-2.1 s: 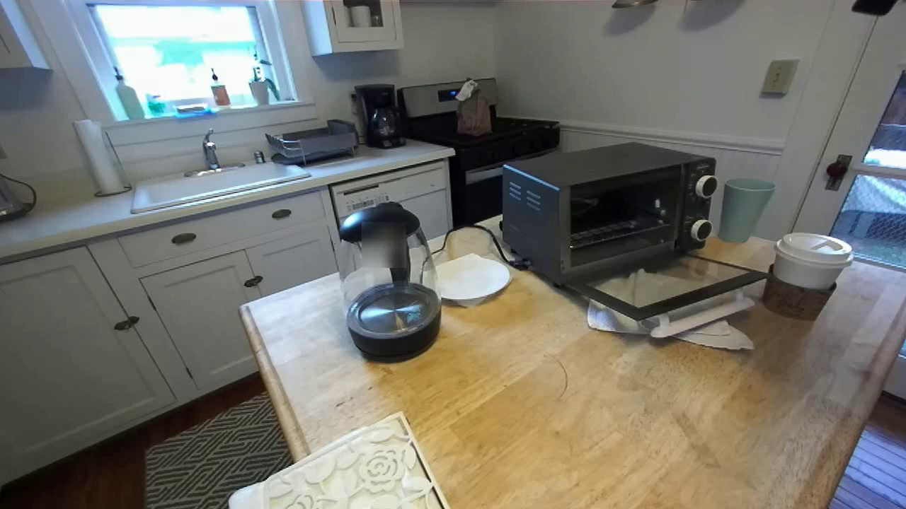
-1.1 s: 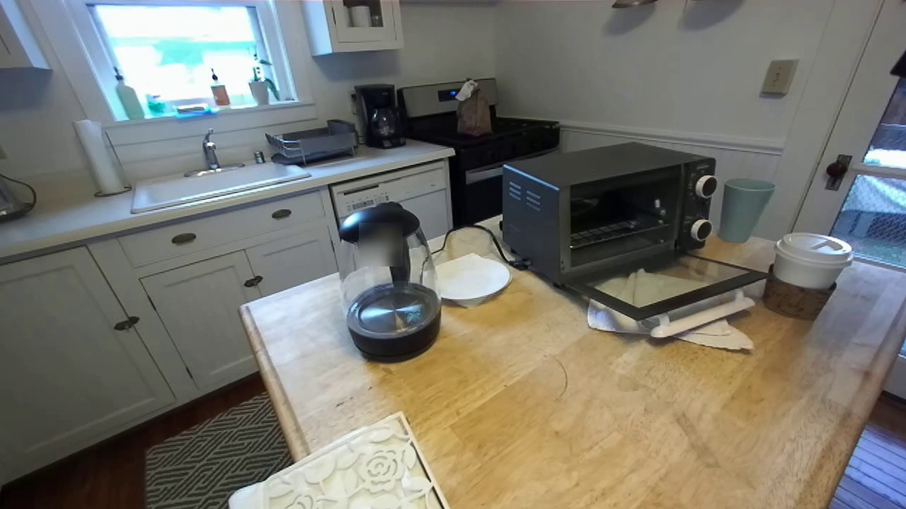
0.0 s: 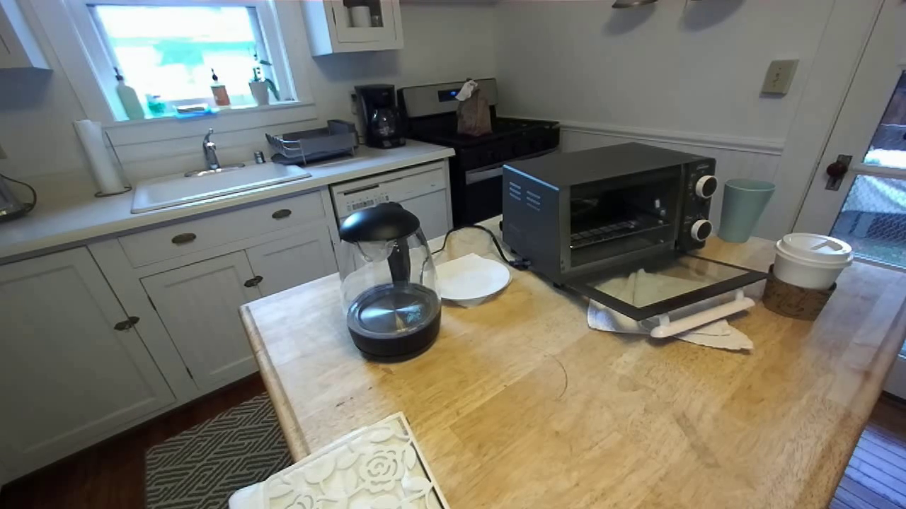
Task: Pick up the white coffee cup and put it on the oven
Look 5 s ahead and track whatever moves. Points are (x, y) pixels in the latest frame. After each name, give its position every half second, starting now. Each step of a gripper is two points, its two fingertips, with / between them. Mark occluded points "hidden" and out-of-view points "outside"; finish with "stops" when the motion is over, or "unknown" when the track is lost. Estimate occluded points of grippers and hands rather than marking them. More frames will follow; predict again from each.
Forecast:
gripper: outside outside/(881, 178) outside/(860, 213) outside/(859, 217) outside/(852, 230) outside/(834, 235) (897, 245)/(822, 235) outside/(832, 244) (900, 255)/(826, 243) (883, 259)/(824, 249) (852, 266)/(835, 263)

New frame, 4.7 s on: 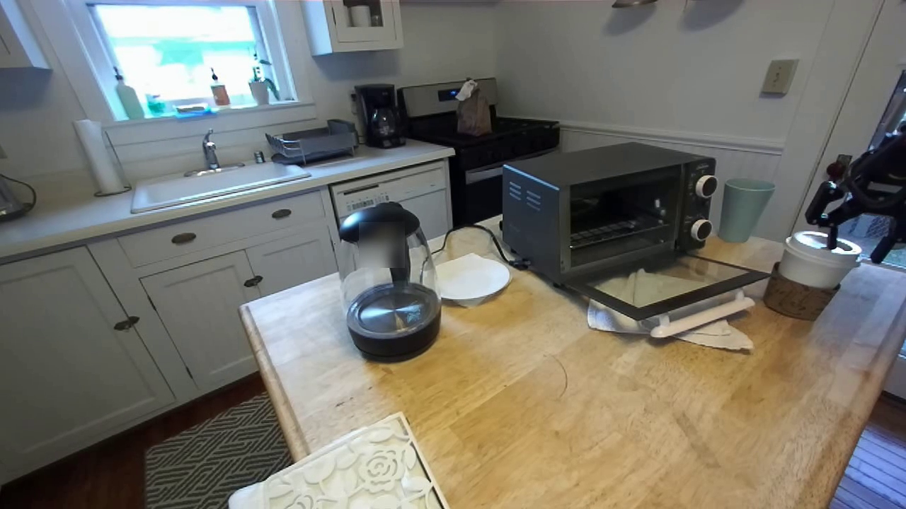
gripper: (871, 260)/(827, 252) (845, 265)/(839, 264) (835, 259)/(835, 259) (839, 239)/(831, 237) (892, 231)/(842, 225) outside/(845, 218) outside/(836, 230) (873, 254)/(830, 245) (863, 249)/(823, 240) (843, 248)/(830, 245) (836, 246)/(833, 245)

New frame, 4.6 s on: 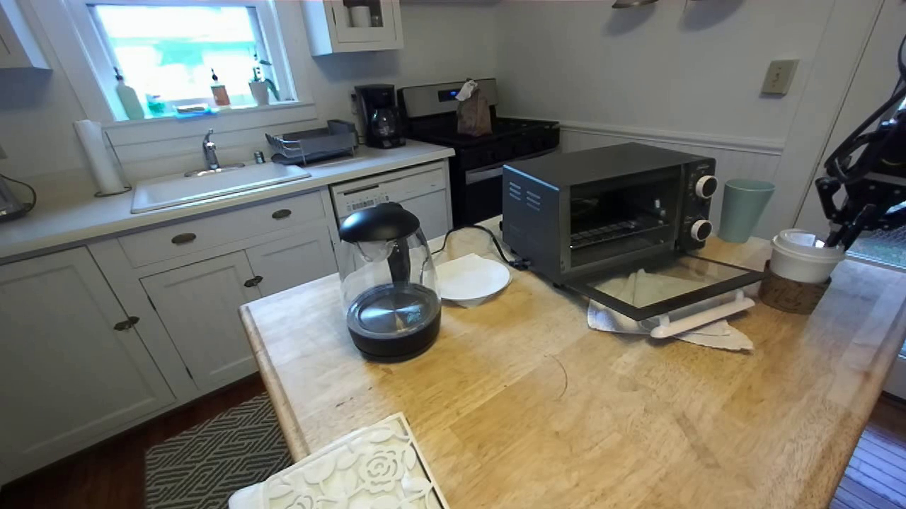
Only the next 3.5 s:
white lidded coffee cup: (800, 269) (803, 253) (806, 238) (760, 183) (715, 128) (668, 79) (636, 112) (633, 125)
gripper: (839, 247)/(831, 245) (836, 243)/(833, 243) (842, 213)/(839, 212) (837, 146)/(834, 145) (795, 36)/(792, 36) (697, 50)/(695, 49) (655, 85)/(653, 85) (660, 95)/(645, 94)

